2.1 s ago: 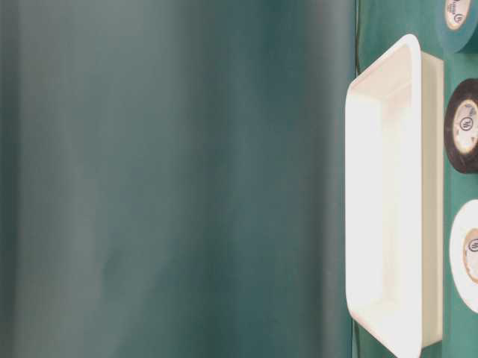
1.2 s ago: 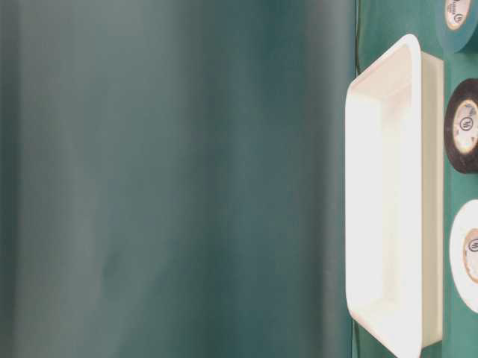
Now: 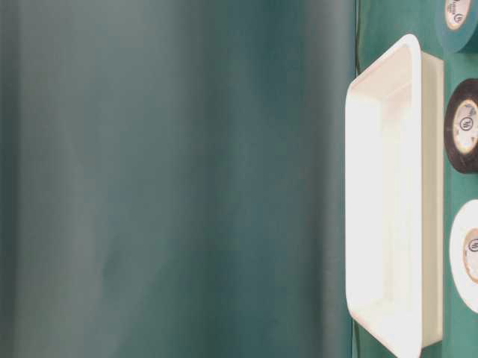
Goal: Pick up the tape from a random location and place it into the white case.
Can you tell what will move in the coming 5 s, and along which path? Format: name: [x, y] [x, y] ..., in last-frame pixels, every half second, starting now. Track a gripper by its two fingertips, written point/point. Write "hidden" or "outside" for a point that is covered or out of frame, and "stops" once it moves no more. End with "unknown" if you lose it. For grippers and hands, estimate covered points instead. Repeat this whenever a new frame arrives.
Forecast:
black robot gripper: outside outside outside [85, 330]/[72, 330] [111, 324]/[100, 322] [145, 316]/[136, 311] [179, 307]/[172, 301] [184, 310]/[178, 302] [190, 312]/[184, 304] [195, 315]/[190, 306] [229, 315]/[224, 307]

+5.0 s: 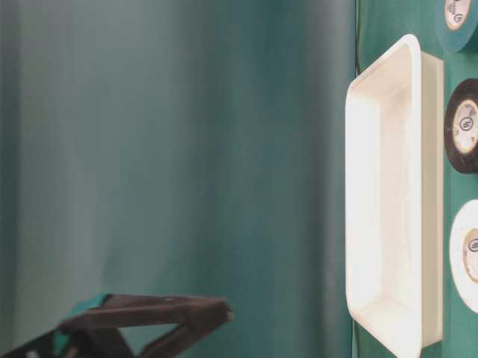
black robot gripper: [230, 315]/[225, 307] [332, 316]/[328, 309] [438, 321]/[434, 312] outside outside outside outside outside outside outside [456, 355]/[433, 325]

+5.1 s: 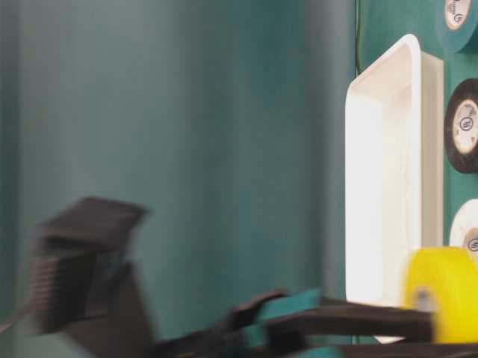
yellow tape roll: [450, 302] [262, 308] [108, 314] [76, 313] [89, 299] [120, 275] [151, 252] [174, 229] [173, 206] [172, 183] [190, 186]
black robot gripper: [456, 355]/[433, 325] [262, 357]/[246, 330] [104, 357]/[94, 335] [69, 357]/[62, 333] [84, 345]/[77, 314] [119, 305]/[111, 285] [153, 265]/[145, 256] [179, 229]/[172, 229] [179, 205]/[172, 206] [179, 181]/[172, 183] [198, 185]/[191, 186]

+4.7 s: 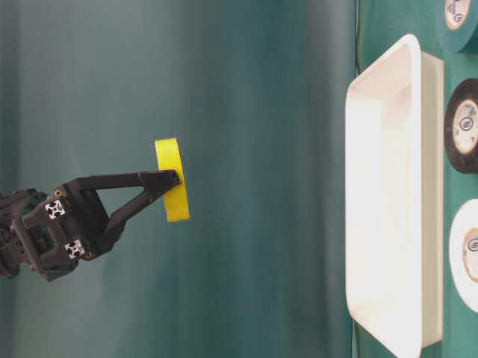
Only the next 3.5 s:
yellow tape roll: [173, 180] [200, 190] [299, 202] [343, 213] [377, 217] [392, 217] [401, 220] [405, 221]
black robot gripper: [179, 177]/[173, 180] [208, 189]/[201, 189] [312, 201]/[303, 201] [360, 210]/[350, 210] [398, 214]/[385, 215] [407, 216]/[394, 216] [409, 222]/[394, 220] [407, 227]/[389, 226]

